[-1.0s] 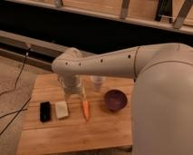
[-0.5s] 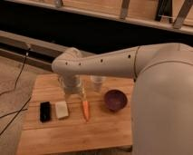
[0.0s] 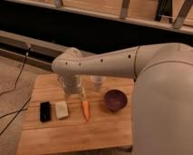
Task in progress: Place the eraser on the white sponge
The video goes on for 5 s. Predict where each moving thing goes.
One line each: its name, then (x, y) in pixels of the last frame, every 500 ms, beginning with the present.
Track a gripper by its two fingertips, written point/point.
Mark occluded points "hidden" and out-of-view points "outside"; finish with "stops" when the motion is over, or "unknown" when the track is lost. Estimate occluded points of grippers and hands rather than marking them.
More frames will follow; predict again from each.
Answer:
robot's right gripper: (68, 102)/(86, 100) (68, 102)/(86, 100) (68, 102)/(86, 100) (68, 102)/(86, 100) (67, 103)/(85, 101) (53, 109)/(72, 102) (42, 114)/(60, 105) (38, 117)/(55, 108) (36, 117)/(54, 110) (36, 115)/(53, 110) (36, 118)/(53, 114)

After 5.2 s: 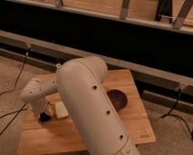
black eraser: (45, 112) (44, 111) (41, 108) (45, 104) (53, 103) (59, 105) (61, 107) (61, 108) (62, 109) stops
robot's right gripper: (37, 119)/(53, 115) (43, 116)/(47, 115) (42, 113)/(44, 113) (47, 109)/(49, 108) (56, 107)/(57, 107) (61, 110)/(62, 109) (63, 112)/(64, 112) (63, 113)/(64, 112) (59, 115)/(68, 112) (54, 117)/(73, 111) (54, 117)/(73, 111)

